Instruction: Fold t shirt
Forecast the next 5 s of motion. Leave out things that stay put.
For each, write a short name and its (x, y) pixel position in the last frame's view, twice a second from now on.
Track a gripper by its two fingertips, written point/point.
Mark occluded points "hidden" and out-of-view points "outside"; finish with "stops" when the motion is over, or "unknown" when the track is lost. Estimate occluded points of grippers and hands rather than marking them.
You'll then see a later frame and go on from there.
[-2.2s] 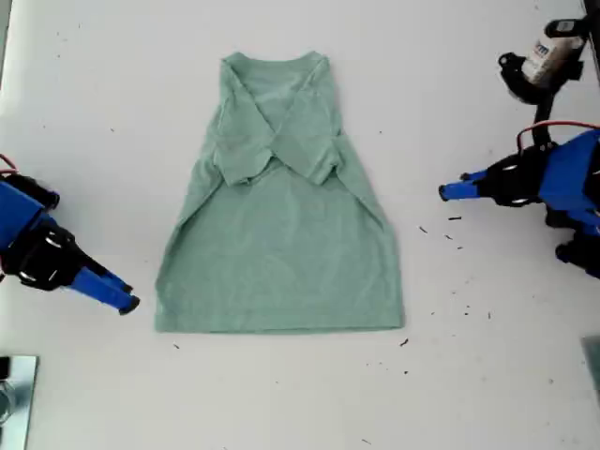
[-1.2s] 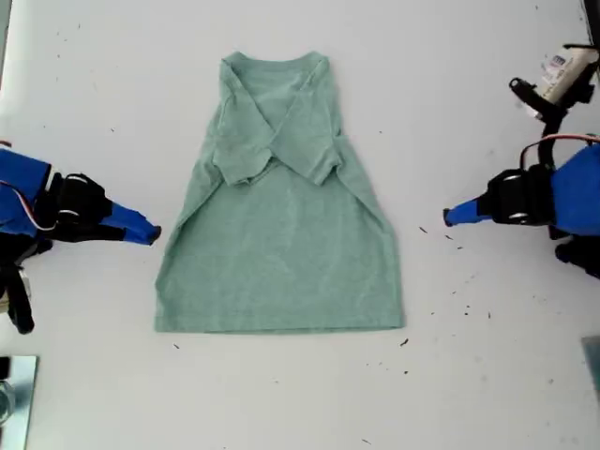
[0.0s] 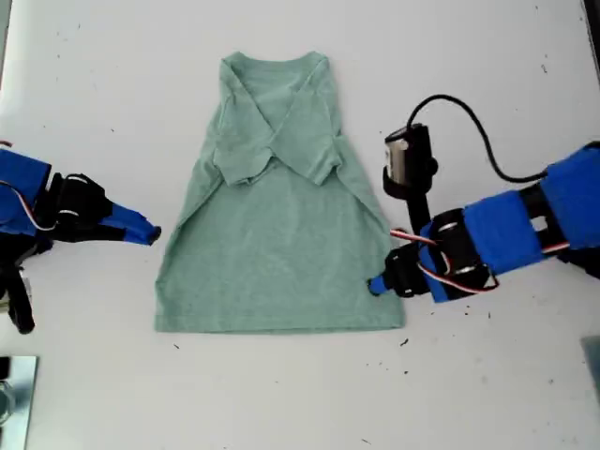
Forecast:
mint green t-shirt: (279, 215) (291, 219) (311, 227) (306, 224) (300, 220) (300, 220) (300, 220) (300, 220) (300, 221) (295, 227) (291, 234)
robot's left gripper: (154, 240)/(154, 240) (154, 240)/(154, 240) (154, 241)/(154, 241) (154, 241)/(154, 241) (154, 241)/(154, 241) (155, 241)/(157, 239) (145, 246)/(145, 246) (184, 294)/(200, 295) (210, 304)/(236, 308) (212, 306)/(213, 306) (254, 306)/(254, 306)
robot's right gripper: (409, 273)/(379, 281) (405, 277)/(403, 278) (431, 266)/(429, 267) (355, 284)/(354, 284) (368, 278)/(338, 297) (463, 212)/(460, 214) (473, 214)/(470, 215) (472, 214)/(469, 214) (472, 214)/(469, 214) (469, 215)/(466, 216) (468, 217)/(465, 218)

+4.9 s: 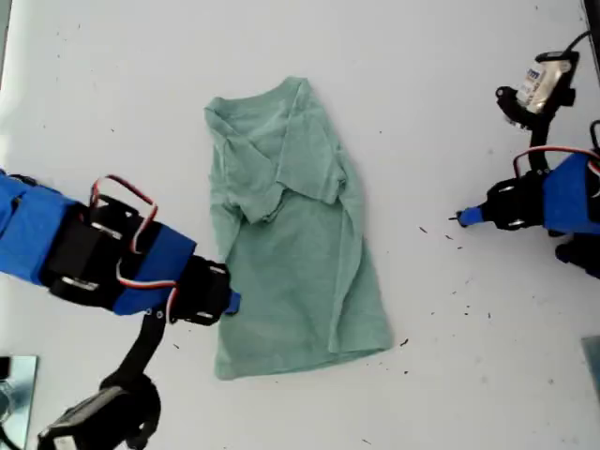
mint green t-shirt: (289, 237) (296, 225) (298, 222) (298, 222) (298, 222) (298, 222) (298, 222) (298, 223) (296, 230) (285, 230) (273, 215)
robot's left gripper: (232, 310)/(232, 310) (313, 293)/(332, 301) (315, 292)/(338, 303) (229, 269)/(230, 269) (176, 260)/(176, 260) (232, 321)/(259, 329) (272, 344)/(300, 355) (282, 338)/(290, 341) (288, 354)/(288, 354) (280, 408)/(280, 409) (270, 240)/(271, 240)
robot's right gripper: (468, 217)/(466, 217) (467, 218)/(465, 218) (467, 219)/(465, 220) (467, 220)/(464, 220) (467, 222)/(464, 222) (442, 248)/(412, 264) (400, 285)/(367, 303) (377, 312)/(364, 320) (369, 328)/(366, 331) (368, 331)/(366, 334) (313, 188)/(310, 191)

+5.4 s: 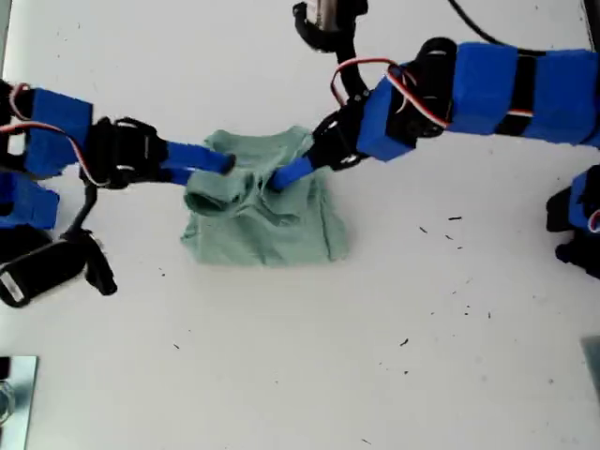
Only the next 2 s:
robot's left gripper: (211, 178)/(228, 169) (158, 163)/(166, 151) (160, 209)/(164, 205) (160, 225)/(167, 221) (160, 225)/(167, 221)
robot's right gripper: (318, 144)/(278, 166) (420, 91)/(393, 92) (462, 173)/(455, 172) (464, 188)/(459, 189) (463, 187)/(458, 189)

